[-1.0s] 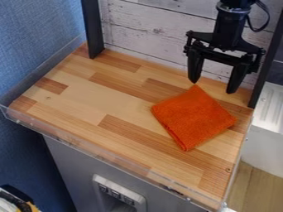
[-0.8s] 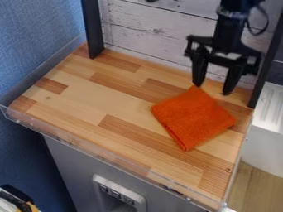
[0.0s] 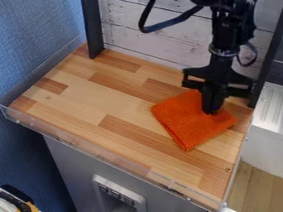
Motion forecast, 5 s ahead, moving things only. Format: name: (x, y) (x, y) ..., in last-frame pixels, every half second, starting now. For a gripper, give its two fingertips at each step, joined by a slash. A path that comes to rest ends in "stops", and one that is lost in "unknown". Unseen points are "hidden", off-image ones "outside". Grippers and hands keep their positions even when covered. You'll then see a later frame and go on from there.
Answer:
black robot gripper: (207, 113)/(213, 114) (201, 124)/(207, 125) (204, 132)/(209, 133) (179, 122)/(184, 123) (144, 104)/(149, 104) (114, 87)/(119, 88) (98, 76)/(106, 78) (85, 65)/(97, 69) (68, 55)/(88, 62) (48, 52)/(71, 59) (40, 58)/(64, 66)

